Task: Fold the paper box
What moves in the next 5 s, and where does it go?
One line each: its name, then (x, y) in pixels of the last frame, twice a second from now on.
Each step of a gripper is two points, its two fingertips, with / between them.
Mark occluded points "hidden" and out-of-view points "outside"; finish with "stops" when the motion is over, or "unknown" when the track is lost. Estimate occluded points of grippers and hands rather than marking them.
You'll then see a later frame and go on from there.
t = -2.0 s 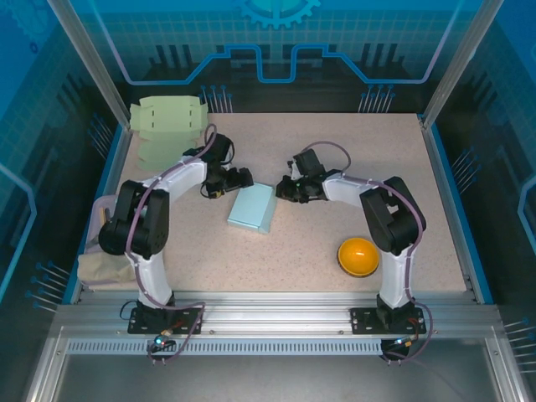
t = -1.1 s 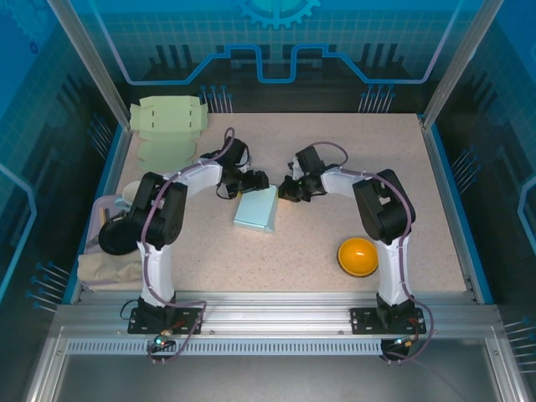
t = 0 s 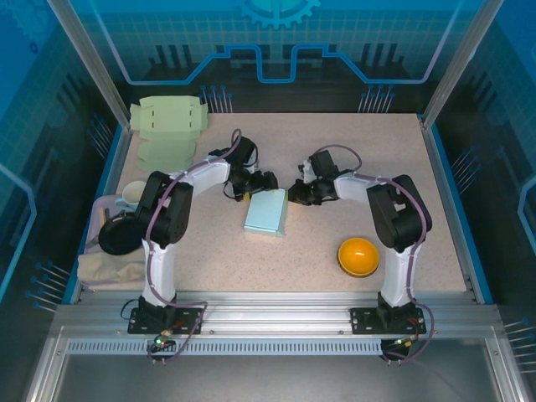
light blue paper box: (266, 210) (266, 210) (266, 210) (269, 210) (269, 210) (269, 210) (267, 207) (274, 206) (282, 206) stops
robot's left gripper: (252, 197)/(273, 190) (232, 201)/(255, 190) (245, 224)/(269, 216) (250, 227)/(273, 220) (249, 231)/(273, 223) (249, 232)/(273, 224) (254, 233)/(277, 223) (257, 232)/(281, 222) (257, 230)/(282, 222) (239, 215)/(265, 208) (250, 196)/(275, 190)
robot's right gripper: (288, 199)/(290, 199) (301, 209)/(303, 209) (299, 232)/(299, 232) (292, 237)/(292, 237) (290, 239)/(290, 239) (290, 233)/(290, 233) (282, 231)/(282, 231) (288, 231)/(288, 231) (298, 230)/(298, 230) (314, 212)/(314, 212) (305, 197)/(305, 197)

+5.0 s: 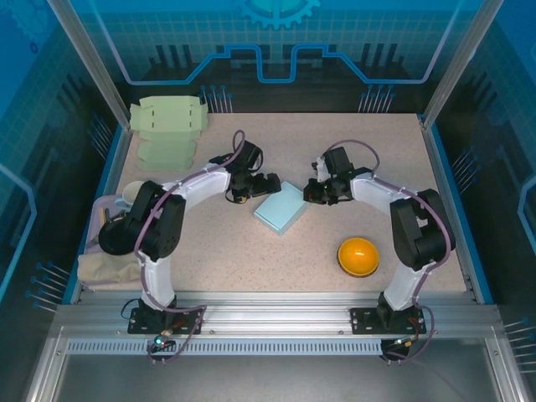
light blue paper box: (281, 208) (282, 208) (282, 209) (279, 209) (276, 210) (277, 210) (280, 207) (291, 195) (314, 169) (335, 150) (338, 153)
robot's left gripper: (250, 196)/(275, 190) (265, 184)/(289, 179) (279, 192)/(304, 189) (274, 191)/(299, 188) (240, 200)/(267, 191) (248, 224)/(273, 213) (260, 224)/(283, 213) (267, 215)/(288, 205) (300, 177)/(320, 170) (313, 153)/(327, 140) (307, 158)/(323, 146)
robot's right gripper: (305, 197)/(305, 197) (314, 211)/(314, 211) (307, 198)/(307, 198) (305, 204)/(307, 205) (308, 192)/(319, 191) (293, 189)/(304, 186) (290, 196)/(301, 193) (293, 190)/(303, 187) (331, 162)/(342, 163) (350, 146)/(360, 148) (352, 149)/(364, 152)

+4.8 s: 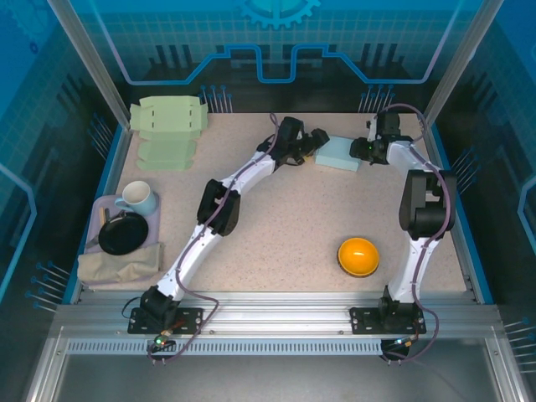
light green paper box blank: (168, 131) (168, 131) (168, 131) (168, 131) (168, 131) (168, 131) (182, 144) (202, 161) (220, 178) (236, 199) (246, 211)
robot's left gripper: (311, 154)/(326, 141) (287, 149)/(307, 139) (212, 141)/(235, 131) (184, 149)/(207, 147) (171, 153)/(192, 151) (178, 153)/(198, 153) (185, 152)/(186, 152) (215, 133)/(215, 133) (242, 199)/(242, 199) (272, 218)/(288, 215) (212, 186)/(233, 175)
robot's right gripper: (354, 151)/(366, 154) (336, 155)/(348, 157) (332, 161)/(343, 164) (334, 161)/(345, 164) (325, 156)/(337, 157) (316, 161)/(328, 162) (315, 162)/(326, 163) (314, 164)/(326, 164) (325, 179)/(338, 179) (332, 194)/(346, 194) (320, 196)/(334, 195)

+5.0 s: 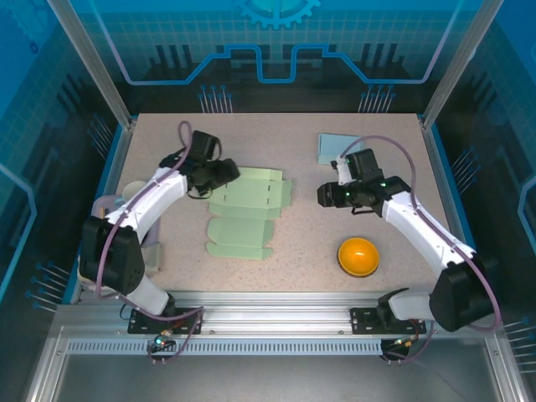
light green paper box blank: (246, 211) (246, 211) (270, 205) (270, 202) (270, 200) (271, 199) (272, 199) (272, 198) (272, 199) (279, 193) (280, 206)
robot's left gripper: (213, 185)/(234, 175) (196, 193)/(214, 182) (228, 190)/(229, 190) (232, 180)/(232, 180) (234, 181)/(234, 181) (234, 180)/(234, 180) (233, 179)/(234, 179) (233, 179)/(233, 179) (223, 176)/(232, 179) (223, 129)/(236, 127) (253, 160)/(265, 151)
robot's right gripper: (321, 196)/(334, 195) (307, 183)/(322, 179) (303, 168)/(317, 156) (292, 169)/(293, 149) (293, 181)/(292, 163) (301, 170)/(302, 152) (296, 163)/(297, 148) (295, 165)/(294, 156) (295, 162)/(295, 162) (304, 158)/(304, 158) (303, 171)/(303, 171)

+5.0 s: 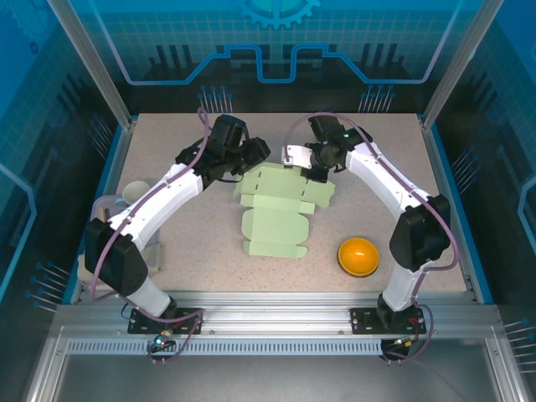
light green paper box blank: (280, 206) (280, 210) (280, 213) (283, 229) (283, 228) (284, 224) (287, 218) (287, 216) (286, 216) (290, 220) (292, 222)
robot's left gripper: (254, 160)/(265, 152) (261, 175)/(272, 165) (252, 176)/(264, 167) (244, 207)/(255, 204) (243, 212)/(258, 210) (259, 215)/(270, 213) (266, 214)/(278, 213) (211, 191)/(224, 189) (216, 209)/(229, 208) (227, 216)/(239, 217) (239, 214)/(251, 215)
robot's right gripper: (303, 171)/(303, 171) (304, 174)/(304, 174) (303, 181)/(303, 181) (306, 195)/(306, 195) (309, 194)/(309, 194) (308, 193)/(308, 193) (310, 193)/(310, 193) (301, 176)/(301, 176) (294, 179)/(294, 179) (295, 184)/(295, 184) (296, 186)/(296, 186)

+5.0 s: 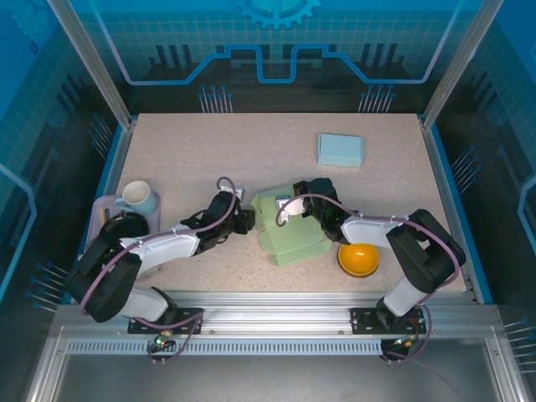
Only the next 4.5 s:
robot's left gripper: (238, 214)/(251, 215) (245, 216)/(257, 218) (252, 215)/(265, 217) (252, 216)/(266, 218) (242, 209)/(257, 212) (223, 208)/(239, 210) (232, 210)/(247, 213) (241, 209)/(256, 212) (244, 204)/(259, 208) (244, 203)/(260, 207)

